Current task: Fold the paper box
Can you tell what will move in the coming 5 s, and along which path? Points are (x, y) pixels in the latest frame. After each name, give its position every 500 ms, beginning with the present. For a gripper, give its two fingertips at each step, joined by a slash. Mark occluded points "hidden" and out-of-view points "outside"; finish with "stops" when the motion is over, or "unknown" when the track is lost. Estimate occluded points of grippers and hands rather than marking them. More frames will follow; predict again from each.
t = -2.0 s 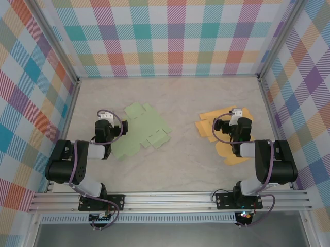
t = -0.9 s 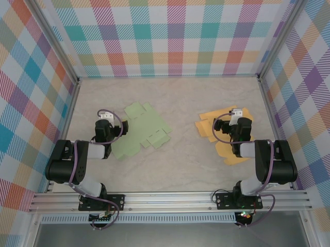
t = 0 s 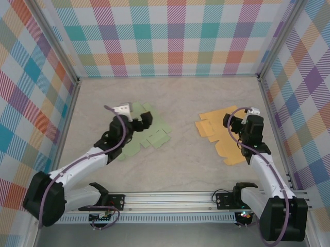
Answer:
orange paper box: (230, 133) (230, 133) (230, 133) (226, 136) (216, 136) (192, 132) (190, 131) (191, 127) (189, 121) (187, 114) (185, 111)
robot's left gripper: (131, 114)/(148, 112) (170, 126)/(186, 124) (190, 133)/(200, 131) (200, 131)/(205, 130) (192, 125)/(192, 125) (172, 116)/(172, 116) (171, 113)/(171, 113) (172, 112)/(172, 112) (159, 103)/(168, 108) (148, 75)/(160, 88) (166, 81)/(169, 92)
robot's right gripper: (229, 115)/(246, 121) (232, 121)/(250, 128) (232, 122)/(249, 129) (231, 122)/(249, 129) (228, 121)/(245, 127) (219, 116)/(234, 120) (215, 122)/(226, 126) (216, 124)/(220, 126) (221, 117)/(221, 117) (212, 110)/(212, 110) (210, 111)/(210, 110)

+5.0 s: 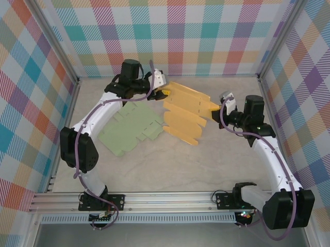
orange paper box: (185, 111) (185, 113) (184, 114) (184, 115) (184, 116) (184, 121) (191, 125) (188, 124) (187, 122) (187, 123) (187, 127)
robot's left gripper: (166, 80)/(169, 91) (168, 85)/(169, 94) (169, 77)/(171, 87) (176, 79)/(175, 89) (177, 84)/(177, 87) (177, 92)/(177, 92) (180, 102)/(180, 102) (176, 102)/(176, 102) (176, 102)/(176, 102) (177, 103)/(177, 103) (177, 106)/(177, 106)
robot's right gripper: (210, 111)/(210, 110) (208, 112)/(208, 112) (206, 115)/(206, 114) (206, 115)/(206, 115) (206, 115)/(206, 115) (207, 115)/(207, 115) (212, 114)/(219, 113) (214, 102)/(221, 105) (206, 92)/(211, 96) (199, 97)/(203, 100) (199, 100)/(204, 104)

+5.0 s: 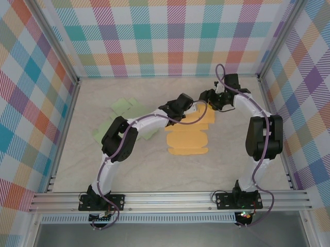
orange paper box: (187, 127) (191, 120) (191, 119) (191, 120) (191, 121) (191, 121) (191, 121) (191, 121) (190, 122) (190, 125) (190, 125)
robot's left gripper: (177, 106)/(177, 106) (180, 100)/(180, 100) (181, 99)/(181, 99) (182, 99)/(182, 99) (181, 103)/(181, 103) (181, 103)/(181, 103) (181, 103)/(181, 103) (181, 103)/(181, 103) (181, 102)/(181, 103) (179, 106)/(179, 106) (182, 105)/(182, 105)
robot's right gripper: (199, 100)/(205, 104) (202, 95)/(209, 100) (202, 93)/(210, 97) (198, 95)/(204, 98) (200, 104)/(206, 107) (211, 118)/(217, 122) (208, 119)/(213, 123) (205, 114)/(209, 117) (199, 113)/(201, 115) (202, 115)/(207, 118) (221, 111)/(225, 115)

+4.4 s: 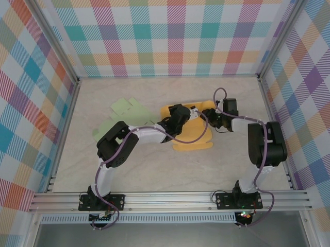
robot's left gripper: (180, 106)/(180, 106) (181, 105)/(181, 105) (183, 109)/(183, 109) (185, 108)/(185, 109) (184, 107)/(184, 107) (184, 107)/(184, 107) (184, 107)/(184, 107) (184, 107)/(184, 107) (185, 107)/(185, 107) (186, 108)/(186, 108) (185, 100)/(188, 107)
robot's right gripper: (200, 116)/(204, 118) (217, 112)/(222, 116) (225, 103)/(228, 107) (217, 107)/(219, 111) (212, 110)/(214, 114) (209, 119)/(212, 123) (204, 121)/(207, 124) (202, 118)/(207, 120) (204, 112)/(209, 114) (206, 110)/(209, 110) (206, 110)/(207, 110)

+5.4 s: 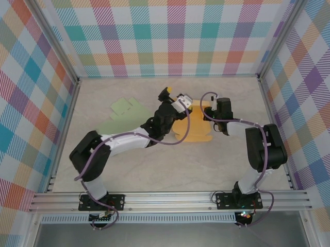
orange paper box: (193, 120) (196, 123) (198, 126) (200, 129) stops
robot's left gripper: (172, 89)/(187, 102) (142, 97)/(162, 99) (146, 106)/(165, 106) (162, 111)/(179, 112) (170, 112)/(187, 114) (166, 116)/(182, 116) (164, 127)/(175, 125) (176, 130)/(188, 129) (180, 125)/(188, 125) (187, 123)/(193, 123) (185, 126)/(191, 126)
robot's right gripper: (206, 110)/(206, 110) (207, 112)/(208, 112) (215, 116)/(216, 116) stops

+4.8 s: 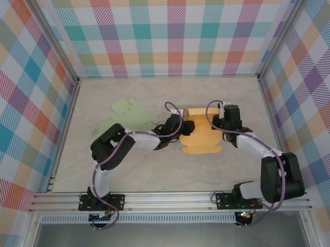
orange paper box: (201, 130) (200, 130) (199, 130) (199, 130) (199, 132) (200, 133) (198, 132) (197, 132) (194, 130) (189, 128) (184, 129)
robot's left gripper: (188, 123)/(193, 123) (182, 130)/(191, 132) (154, 110)/(163, 110) (160, 112)/(167, 113) (173, 116)/(179, 118) (178, 121)/(184, 126) (177, 125)/(183, 132) (178, 118)/(187, 126) (180, 113)/(184, 116) (176, 109)/(178, 110) (169, 109)/(171, 109)
robot's right gripper: (215, 117)/(216, 117) (215, 117)/(215, 117) (214, 117)/(215, 117) (214, 118)/(214, 118) (212, 118)/(213, 118) (212, 119)/(213, 119) (212, 119)/(212, 119) (212, 119)/(212, 119) (210, 119)/(211, 119) (204, 120)/(205, 120) (198, 120)/(199, 120)

